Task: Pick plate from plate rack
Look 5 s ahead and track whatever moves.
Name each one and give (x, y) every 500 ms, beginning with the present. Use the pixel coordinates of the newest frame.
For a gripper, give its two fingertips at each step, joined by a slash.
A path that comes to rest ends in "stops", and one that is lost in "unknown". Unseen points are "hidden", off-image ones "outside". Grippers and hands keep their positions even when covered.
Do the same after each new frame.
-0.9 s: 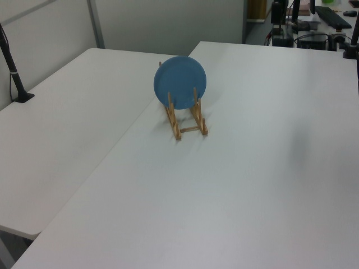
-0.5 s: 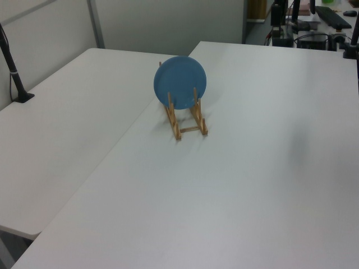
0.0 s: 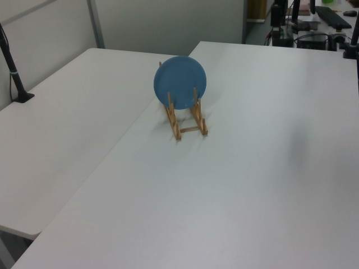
blue plate: (180, 82) (180, 82) (180, 82) (179, 82) (178, 82) (180, 82) (181, 70) (183, 57) (192, 84) (234, 107) (274, 132)
gripper: (281, 26)/(276, 37) (255, 33)/(250, 45) (215, 54)/(209, 66) (202, 68)/(196, 76) (199, 66)/(196, 71) (199, 65)/(198, 67) (200, 52)/(199, 53) (201, 38)/(200, 39) (207, 65)/(206, 66) (241, 84)/(241, 85) (261, 111)/(262, 111)

